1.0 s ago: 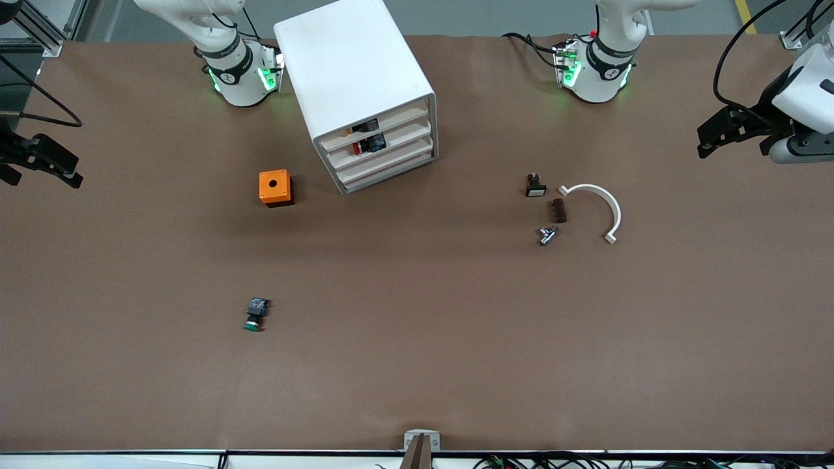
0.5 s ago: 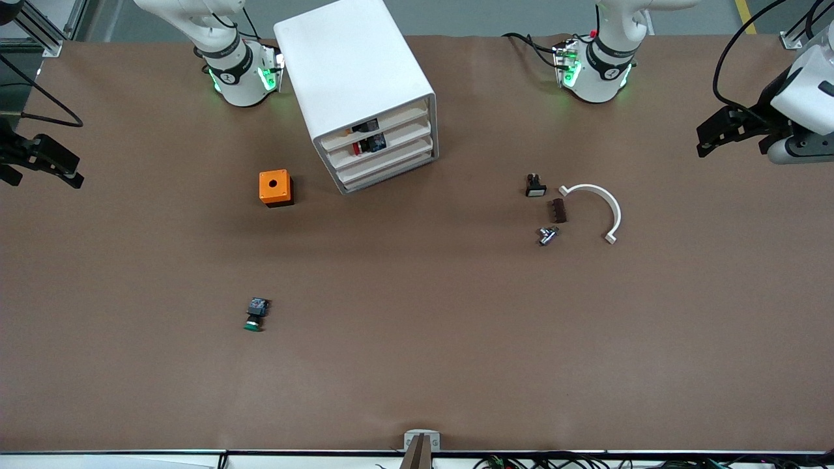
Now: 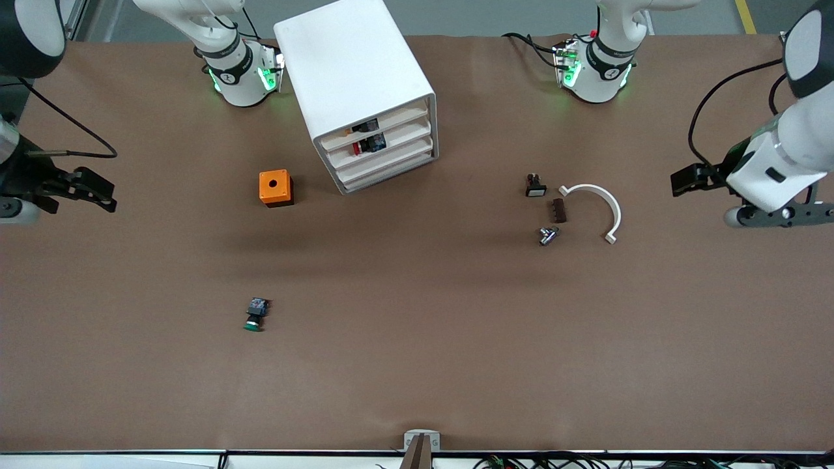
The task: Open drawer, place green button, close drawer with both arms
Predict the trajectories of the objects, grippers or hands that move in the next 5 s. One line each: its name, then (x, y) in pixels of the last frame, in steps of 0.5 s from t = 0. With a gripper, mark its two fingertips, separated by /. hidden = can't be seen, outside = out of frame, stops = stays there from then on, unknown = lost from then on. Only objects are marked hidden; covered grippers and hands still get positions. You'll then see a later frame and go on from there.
green push button: (257, 314) (257, 314) (257, 314) (257, 314) (256, 314) (255, 318) (257, 318) (281, 296) (317, 263) (353, 232) (386, 208)
white drawer: (375, 142) (375, 142) (375, 142) (375, 142) (375, 142) (375, 142) (375, 142) (382, 152) (391, 168) (397, 179) (396, 181)
robot's left gripper: (675, 192)/(726, 190) (607, 236)/(650, 230) (523, 238)/(556, 218) (472, 228)/(489, 196) (438, 211)/(442, 178) (416, 192)/(413, 166) (395, 171)/(393, 152) (390, 156)/(390, 152) (410, 192)/(410, 188) (417, 208)/(417, 199) (435, 240)/(436, 210)
robot's right gripper: (61, 209)/(113, 208) (142, 240)/(185, 247) (214, 279)/(247, 293) (236, 292)/(266, 304) (248, 296)/(269, 304) (253, 299)/(265, 304) (252, 300)/(264, 306) (279, 285)/(290, 295) (318, 250)/(327, 263) (371, 209)/(378, 223) (399, 191)/(404, 205)

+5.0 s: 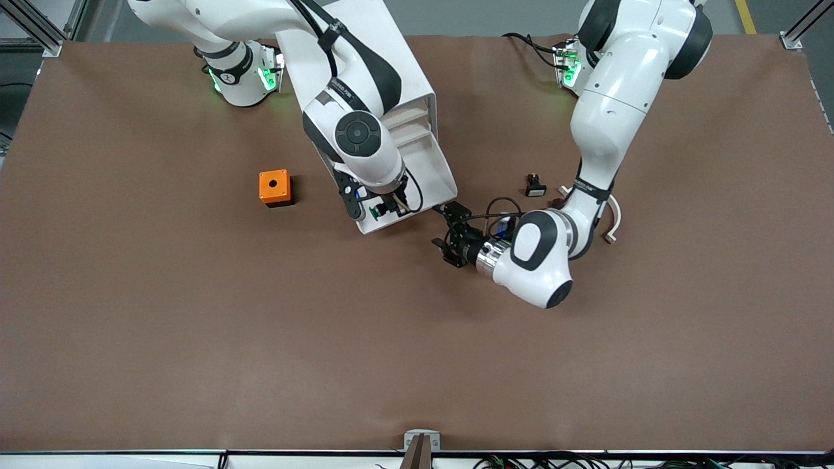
green push button: (386, 207) (391, 212) (391, 212) (391, 212) (391, 212) (391, 212) hidden hidden (367, 159) stops
white drawer: (396, 181) (396, 181) (396, 181) (396, 181) (396, 181) (393, 176) (386, 162) (379, 148) (375, 142) stops
robot's left gripper: (432, 237)/(432, 208) (470, 268)/(471, 232) (500, 280)/(508, 241) (466, 265)/(490, 235) (417, 249)/(447, 231) (396, 227)/(427, 213) (376, 196)/(406, 184) (368, 173)/(397, 161) (384, 202)/(413, 186) (463, 261)/(495, 239) (558, 262)/(599, 244)
robot's right gripper: (398, 191)/(403, 205) (402, 195)/(407, 210) (387, 200)/(398, 233) (314, 242)/(326, 278) (213, 255)/(235, 288) (114, 229)/(151, 245) (64, 182)/(109, 190) (53, 165)/(101, 171) (47, 172)/(95, 178) stops

